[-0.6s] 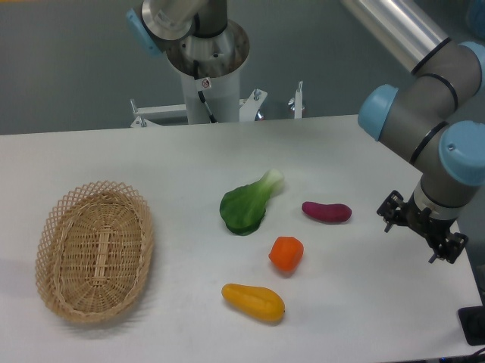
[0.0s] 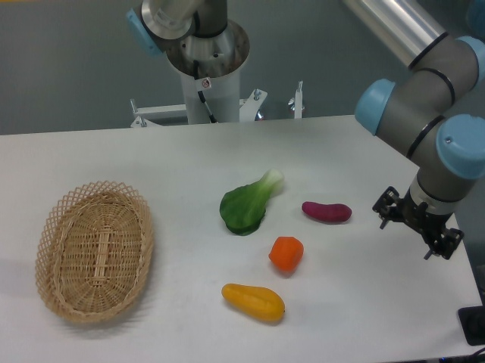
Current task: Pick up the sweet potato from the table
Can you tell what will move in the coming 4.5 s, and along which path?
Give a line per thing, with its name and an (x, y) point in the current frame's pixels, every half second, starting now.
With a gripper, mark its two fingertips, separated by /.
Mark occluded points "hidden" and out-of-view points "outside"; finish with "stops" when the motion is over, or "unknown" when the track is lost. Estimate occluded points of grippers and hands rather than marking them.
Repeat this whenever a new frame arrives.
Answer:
purple sweet potato: (327, 213) (327, 213) (327, 213) (327, 213) (327, 213) (327, 213) (333, 215) (359, 220) (377, 229) (387, 241)
gripper: (429, 253)/(388, 226) (401, 248)/(362, 220) (381, 244)/(350, 214) (376, 229)/(352, 199) (360, 224)/(337, 195) (344, 218)/(328, 196) (347, 214)/(343, 210) (378, 217)/(373, 213) (399, 225)/(394, 220) (406, 237)/(400, 233)

